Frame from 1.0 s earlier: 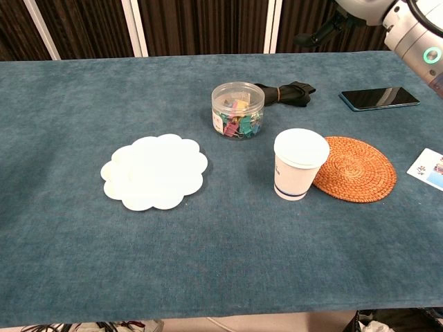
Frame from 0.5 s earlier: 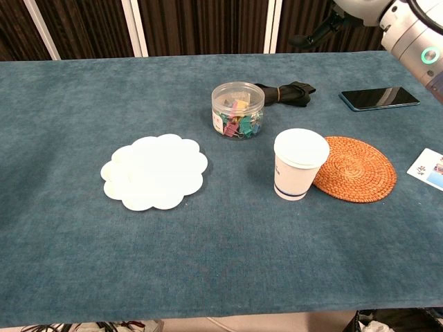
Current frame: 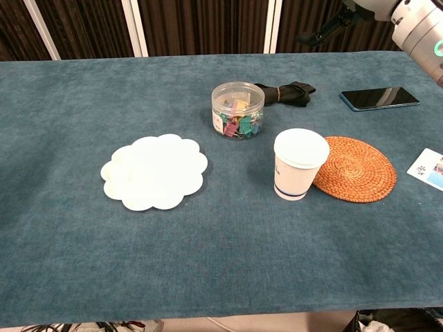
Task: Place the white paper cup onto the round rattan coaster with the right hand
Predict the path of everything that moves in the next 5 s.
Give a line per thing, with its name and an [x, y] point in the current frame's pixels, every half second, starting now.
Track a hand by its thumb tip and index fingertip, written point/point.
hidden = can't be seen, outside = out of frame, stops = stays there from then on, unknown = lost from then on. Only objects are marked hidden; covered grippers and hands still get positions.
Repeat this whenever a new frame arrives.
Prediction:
white paper cup: [300, 163] [300, 163] [300, 163] [300, 163] [297, 164] [289, 164] [308, 124] [329, 117] [335, 133] stops
round rattan coaster: [352, 169] [352, 169] [352, 169] [352, 169] [336, 166] [326, 165] stops
five-fingered robot hand: [299, 39]/[332, 0] [311, 72]/[332, 0] [366, 164]/[376, 76] [340, 198]/[338, 121] [304, 196]/[305, 127] [289, 182]/[298, 131] [308, 141]/[318, 89] [329, 135]/[339, 88] [349, 155]/[359, 99] [412, 137]/[411, 64] outside

